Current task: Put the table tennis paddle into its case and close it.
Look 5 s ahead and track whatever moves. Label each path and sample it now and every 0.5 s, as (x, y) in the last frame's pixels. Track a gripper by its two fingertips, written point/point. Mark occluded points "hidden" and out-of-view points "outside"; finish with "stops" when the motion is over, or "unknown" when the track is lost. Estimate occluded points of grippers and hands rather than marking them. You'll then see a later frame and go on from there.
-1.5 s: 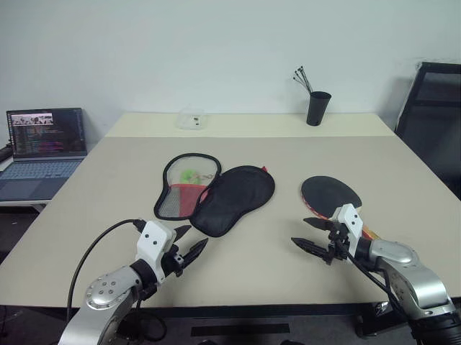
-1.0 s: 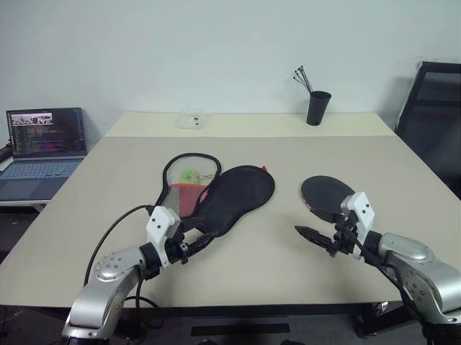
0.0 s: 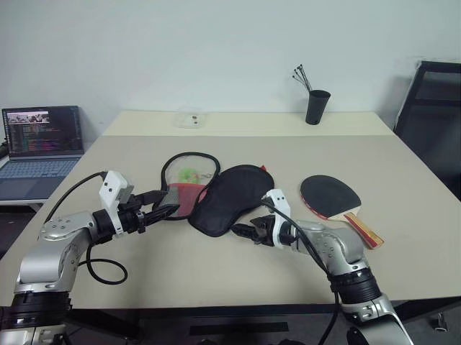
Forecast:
table tennis paddle: (337, 205) (337, 205) (337, 205) (337, 205) (337, 205) (337, 205) (337, 205) (336, 204) (333, 201) (328, 200) (362, 182)
black and red paddle case: (212, 194) (212, 194) (211, 194) (224, 201) (242, 206) (241, 202) stops
green zipper charm: (189, 177) (188, 177) (187, 177) (195, 179) (210, 182) (210, 182) (209, 182) (207, 180) stops
left gripper: (168, 193)/(180, 206) (174, 193)/(186, 207) (180, 194)/(193, 209) (189, 194)/(200, 210) (204, 196)/(214, 211) (208, 196)/(218, 213) (215, 196)/(224, 212) (227, 193)/(236, 210) (230, 193)/(238, 211) (228, 196)/(237, 213) (223, 198)/(231, 215)
right gripper: (250, 221)/(230, 227) (242, 219)/(229, 227) (235, 218)/(228, 226) (253, 224)/(250, 231) (277, 228)/(274, 234) (282, 217)/(277, 225) (306, 204)/(291, 217) (353, 194)/(336, 205) (359, 206)/(341, 223) (344, 208)/(334, 216) (375, 196)/(367, 202)

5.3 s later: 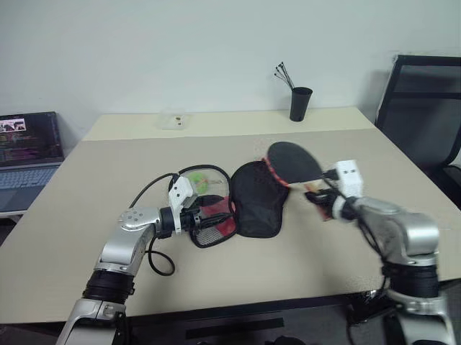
table tennis paddle: (299, 172) (269, 182) (259, 186) (261, 189) (261, 190) stops
left gripper: (224, 198)/(233, 214) (224, 198)/(232, 215) (223, 198)/(232, 216) (223, 199)/(232, 216) (222, 199)/(231, 217) (221, 200)/(229, 217) (220, 199)/(228, 216) (218, 198)/(227, 216) (216, 200)/(225, 217) (203, 200)/(213, 215) (197, 202)/(203, 211)
right gripper: (313, 188)/(305, 194) (280, 198)/(273, 204) (269, 202)/(262, 208) (272, 200)/(260, 206) (285, 207)/(269, 217) (288, 217)/(272, 229) (272, 219)/(257, 230) (287, 220)/(272, 231) (279, 224)/(262, 235) (282, 217)/(266, 230) (285, 203)/(270, 218)

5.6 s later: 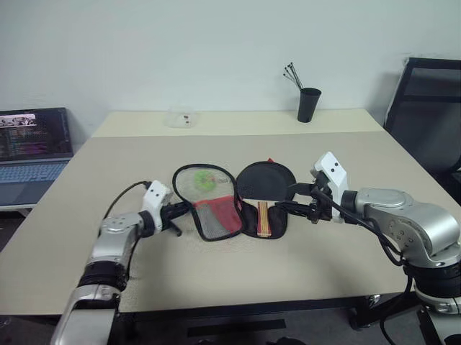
table tennis paddle: (263, 193) (262, 193) (260, 193) (262, 193) (259, 193) (256, 193) (250, 204) (244, 216) (238, 226) stops
black and red paddle case: (236, 201) (246, 198) (256, 197) (263, 197) (260, 198) (256, 197) (250, 211) (244, 224) (238, 236) stops
green zipper charm: (205, 181) (204, 182) (201, 182) (203, 181) (200, 182) (197, 183) (198, 186) (199, 189) stops
left gripper: (189, 204)/(192, 207) (209, 193)/(213, 196) (221, 188)/(225, 190) (218, 186)/(222, 188) (218, 185)/(221, 187) (210, 192)/(215, 194) (208, 208)/(212, 210) (205, 223)/(209, 226) (203, 236)/(207, 239) (201, 241)/(205, 244) (197, 230)/(201, 233)
right gripper: (288, 188)/(274, 204) (290, 190)/(275, 204) (292, 192)/(276, 204) (291, 195)/(273, 205) (282, 199)/(266, 208) (267, 206)/(263, 210) (263, 219)/(259, 223) (258, 232)/(255, 237) (253, 244)/(251, 248) (252, 247)/(250, 252) (267, 225)/(253, 236)

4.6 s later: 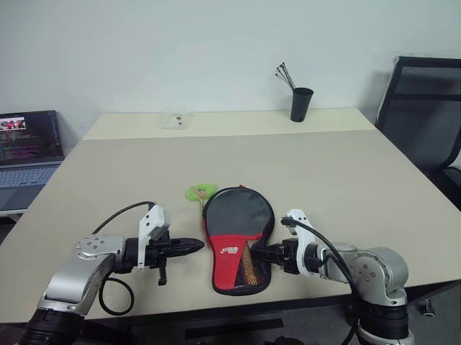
green zipper charm: (200, 192) (200, 192) (202, 192) (203, 191) (203, 190) (198, 189) (213, 180) (238, 171) hidden hidden (285, 190)
left gripper: (201, 241)/(205, 245) (196, 227)/(200, 230) (181, 193)/(197, 206) (184, 185)/(205, 195) (194, 186)/(214, 196) (202, 190)/(205, 193) (216, 181)/(218, 184) (244, 174)/(246, 177) (277, 186)/(279, 189) (287, 181)/(284, 198) (247, 147)/(257, 159)
right gripper: (252, 248)/(250, 252) (271, 219)/(254, 232) (243, 216)/(225, 231) (240, 217)/(222, 235) (240, 216)/(221, 233) (238, 215)/(219, 230) (240, 220)/(222, 234) (240, 221)/(222, 236) (238, 224)/(220, 240) stops

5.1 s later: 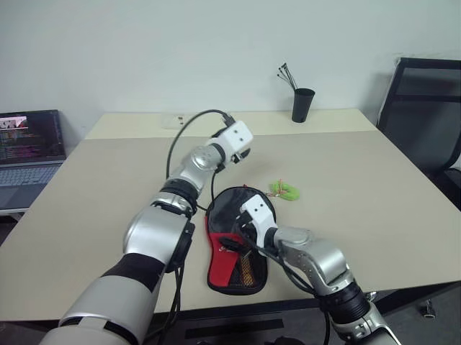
table tennis paddle: (240, 229) (240, 229) (240, 229) (241, 230) (243, 230) (246, 231) (251, 233) stops
black and red paddle case: (239, 239) (239, 239) (239, 239) (241, 239) (243, 239) (246, 240) (250, 243) stops
green zipper charm: (285, 190) (285, 190) (285, 190) (288, 193) (292, 197) (296, 217) (297, 245) (295, 273) (290, 296) (288, 310) (286, 321)
left gripper: (237, 139)/(250, 149) (234, 185)/(244, 206) (238, 197)/(247, 216) (247, 203)/(254, 223) (257, 212)/(262, 232) (264, 216)/(268, 237) (269, 219)/(272, 241) (273, 220)/(275, 243) (275, 221)/(277, 244) (275, 221)/(278, 244) (257, 215)/(262, 238)
right gripper: (236, 224)/(218, 240) (264, 195)/(244, 214) (289, 188)/(273, 202) (290, 194)/(280, 204) (293, 199)/(289, 205) (299, 221)/(296, 226) (298, 250)/(295, 257) (294, 277)/(292, 287) (287, 299)/(286, 315) (285, 288)/(283, 314) (294, 220)/(287, 237)

